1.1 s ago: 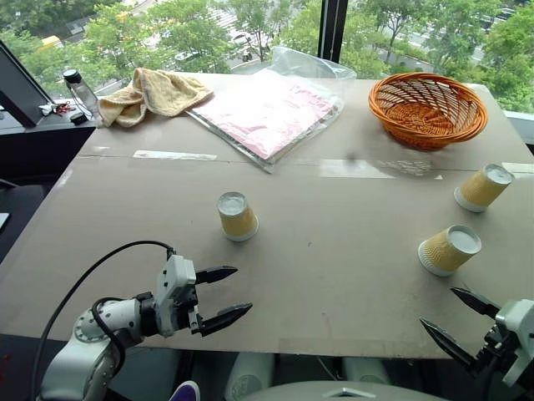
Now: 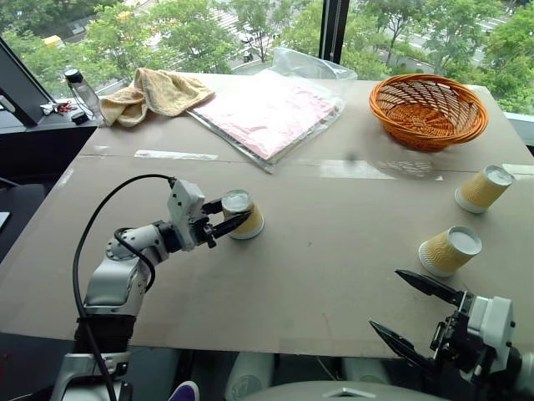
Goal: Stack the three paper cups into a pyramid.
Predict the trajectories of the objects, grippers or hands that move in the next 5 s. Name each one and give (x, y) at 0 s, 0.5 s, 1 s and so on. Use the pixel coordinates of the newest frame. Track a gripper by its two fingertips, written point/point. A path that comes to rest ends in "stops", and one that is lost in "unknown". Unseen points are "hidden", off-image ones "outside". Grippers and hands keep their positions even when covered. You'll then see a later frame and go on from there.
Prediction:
yellow paper cup: (242, 215) (273, 211) (309, 206) stops
yellow paper cup: (449, 251) (449, 251) (449, 251) (449, 251) (448, 248) (420, 228) (353, 209) (345, 213) stops
left gripper: (234, 197)/(251, 211) (264, 193)/(280, 213) (299, 187)/(315, 214) (282, 195)/(294, 228) (279, 229)/(281, 273) (265, 219)/(273, 259) (238, 222)/(251, 258) (236, 223)/(250, 260) (243, 221)/(256, 260) (251, 220)/(262, 260) (258, 219)/(266, 266)
right gripper: (395, 271)/(369, 320) (399, 266)/(369, 312) (402, 260)/(369, 303) (451, 246)/(404, 272) (479, 229)/(433, 238) (439, 211)/(406, 223) (366, 188)/(341, 208) (371, 185)/(340, 213) (431, 149)/(398, 174) (498, 158)/(465, 164) (499, 160)/(472, 169)

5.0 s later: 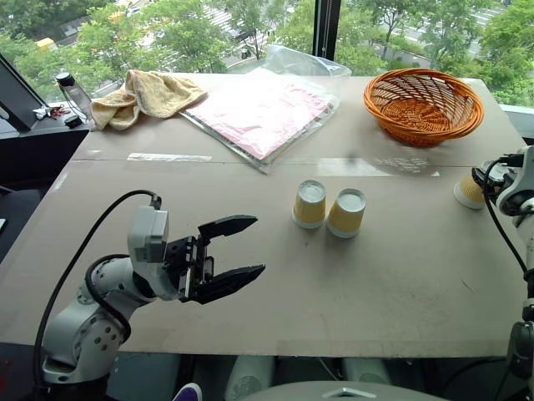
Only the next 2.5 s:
yellow paper cup: (482, 185) (382, 139) (345, 162) (340, 175) (336, 180) (334, 180)
left gripper: (258, 219)/(266, 266) (214, 218)/(231, 246) (206, 229)/(219, 263) (203, 236)/(215, 274) (199, 238)/(210, 274) (197, 236)/(207, 270)
right gripper: (499, 160)/(472, 169) (399, 107)/(370, 128) (355, 129)/(331, 159) (349, 141)/(326, 177) (390, 172)/(367, 211) (433, 221)/(410, 255)

